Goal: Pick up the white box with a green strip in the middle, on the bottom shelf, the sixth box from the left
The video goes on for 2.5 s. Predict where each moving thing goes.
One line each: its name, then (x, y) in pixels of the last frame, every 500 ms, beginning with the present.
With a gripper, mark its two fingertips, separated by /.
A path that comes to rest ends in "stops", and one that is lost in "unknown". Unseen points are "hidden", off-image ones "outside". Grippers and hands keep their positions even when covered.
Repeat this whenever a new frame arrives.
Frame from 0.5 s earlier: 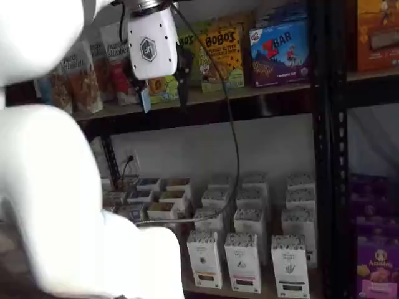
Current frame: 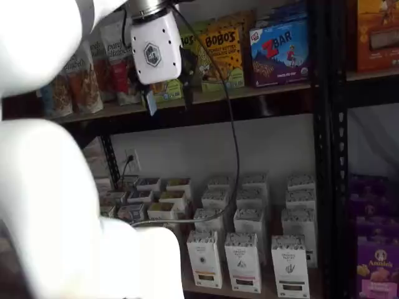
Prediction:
gripper: (154, 110)/(188, 104) (173, 135)/(205, 131) (194, 171)/(225, 168) (205, 206)/(233, 204) (207, 227)/(234, 227) (219, 238)/(245, 236)

